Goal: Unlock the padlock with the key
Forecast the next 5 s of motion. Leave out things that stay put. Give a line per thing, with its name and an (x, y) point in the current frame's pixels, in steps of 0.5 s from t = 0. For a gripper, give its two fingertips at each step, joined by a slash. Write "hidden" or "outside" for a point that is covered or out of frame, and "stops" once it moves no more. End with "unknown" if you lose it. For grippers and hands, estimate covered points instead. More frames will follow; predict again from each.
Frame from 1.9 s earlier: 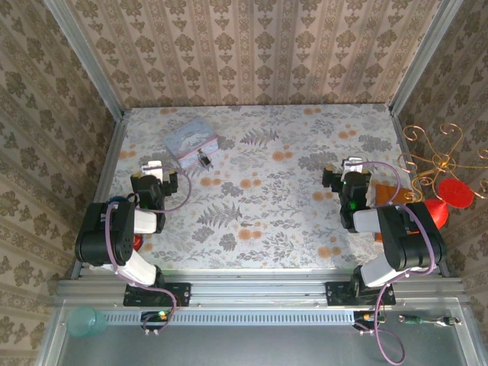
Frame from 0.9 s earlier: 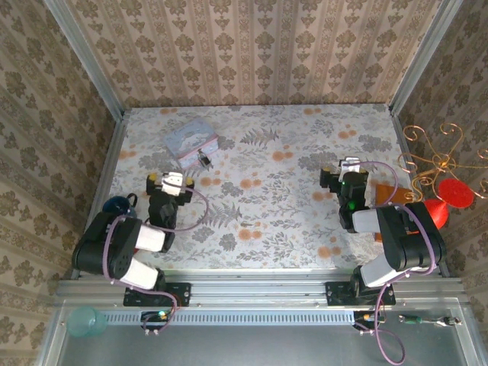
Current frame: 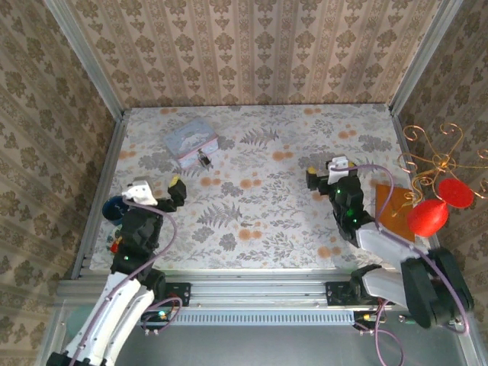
robot's left gripper: (148, 179)/(176, 176) (165, 180)/(189, 177) (171, 191)/(196, 187) (173, 192)/(198, 188) (157, 194)/(183, 188) (156, 195)/(181, 188) (154, 196)/(179, 188) (154, 196)/(179, 189) (154, 197)/(179, 189) (168, 194)/(192, 189) (211, 187)/(226, 194)
robot's right gripper: (313, 168)/(342, 163) (344, 172)/(372, 182) (295, 200)/(321, 205) (240, 207)/(263, 207) (241, 219)/(255, 215) (241, 223)/(250, 220) (240, 225)/(248, 222) (245, 228)/(252, 225) (251, 227)/(253, 226) (260, 215)/(261, 215) (266, 196)/(266, 196)

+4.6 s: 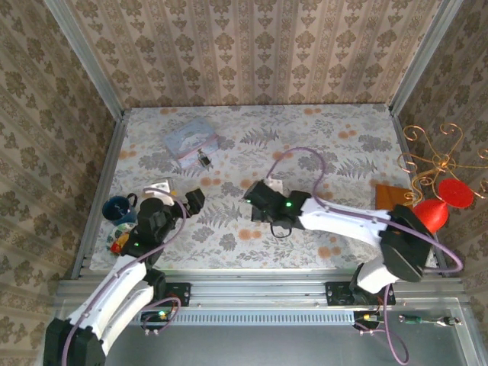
robot's left gripper: (176, 191)/(199, 188) (216, 187)/(229, 195) (236, 194)/(241, 202) (247, 197)/(249, 203) (245, 197)/(246, 201) (245, 198)/(245, 198) (244, 199)/(244, 199) (252, 191)/(252, 192) (237, 201)/(237, 201) (234, 210)/(234, 210) (242, 203)/(243, 203)
robot's right gripper: (262, 209)/(263, 209) (265, 192)/(265, 192) (254, 189)/(255, 189) (256, 189)/(257, 189) (255, 188)/(255, 188) (251, 191)/(252, 191) (255, 193)/(256, 193) (267, 189)/(280, 194) (292, 200)/(306, 207) (292, 202)/(306, 210) (275, 209)/(289, 216)

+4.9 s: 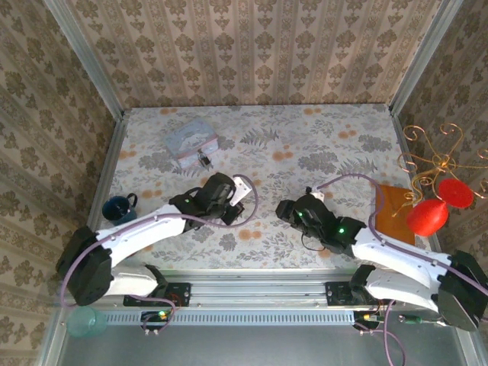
small key: hidden hidden (253, 203) (257, 205) (259, 212) (261, 216) (262, 217) (262, 214) (262, 212) stops
robot's left gripper: (239, 203)/(239, 203) (249, 207)/(249, 207) (252, 203)/(252, 203) (256, 209)/(256, 209) (257, 213)/(257, 213) (258, 214)/(259, 215) (259, 216)/(259, 216) (258, 212)/(258, 213) (259, 211)/(259, 211) (255, 205)/(256, 206) (246, 196)/(250, 201)
robot's right gripper: (281, 207)/(294, 214) (259, 206)/(269, 210) (257, 215)/(266, 216) (264, 204)/(272, 205) (266, 205)/(273, 205) (266, 209)/(272, 209) (261, 211)/(267, 210) (262, 214)/(269, 213) (261, 214)/(266, 213) (265, 212)/(265, 212) (266, 212)/(266, 212)

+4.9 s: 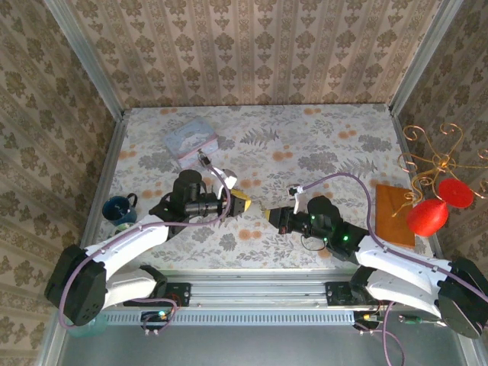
small key: (262, 208) (257, 213) (257, 211) (236, 228) (220, 242) (220, 242) hidden hidden hidden hidden (254, 217)
robot's left gripper: (248, 198)/(250, 201) (249, 196)/(254, 201) (256, 202)/(258, 205) (258, 200)/(258, 201) (240, 193)/(243, 194) (182, 203)/(192, 200) (175, 202)/(186, 199) (175, 202)/(186, 199) (175, 202)/(186, 199) (186, 201)/(195, 199) (231, 207)/(240, 213)
robot's right gripper: (266, 212)/(266, 212) (261, 216)/(261, 216) (260, 214)/(260, 213) (261, 212)/(262, 212) (266, 213)/(270, 213) (219, 234)/(229, 230) (214, 241)/(225, 235) (218, 240)/(223, 237) (223, 238)/(224, 237) (240, 228)/(241, 227) (258, 209)/(258, 209)

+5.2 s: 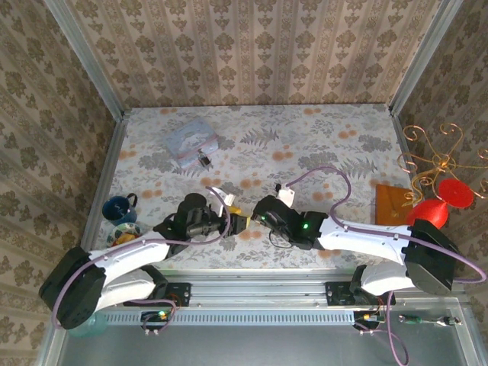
robot's left gripper: (241, 211)/(249, 217) (250, 212)/(256, 217) (253, 215)/(254, 215) (252, 213)/(252, 213) (251, 214)/(251, 214) (253, 216)/(253, 216) (249, 210)/(251, 214) (248, 212)/(251, 218) (249, 213)/(252, 218) stops

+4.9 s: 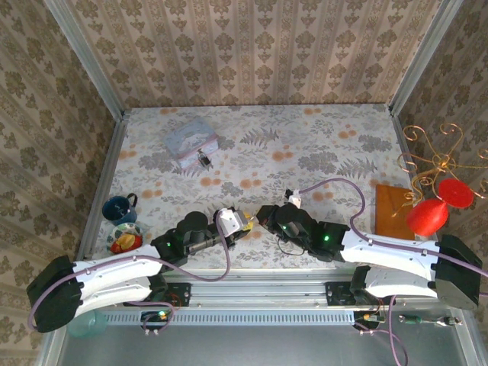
robot's left gripper: (250, 217)/(253, 222) (250, 217)/(252, 221) (250, 217)/(251, 219) (250, 218)/(250, 218) (243, 210)/(244, 210) (244, 212)/(244, 213) (246, 216)/(247, 217) (247, 216)/(247, 216) (247, 216)/(248, 217) (247, 217)/(247, 217) (249, 222)/(249, 222)
robot's right gripper: (259, 211)/(259, 212) (258, 211)/(258, 211) (258, 212)/(258, 212) (257, 212)/(258, 213) (256, 205)/(266, 208) (253, 215)/(265, 208) (255, 214)/(267, 205) (252, 211)/(264, 207) (249, 212)/(258, 211) (258, 209)/(268, 205) (258, 235)/(264, 221)

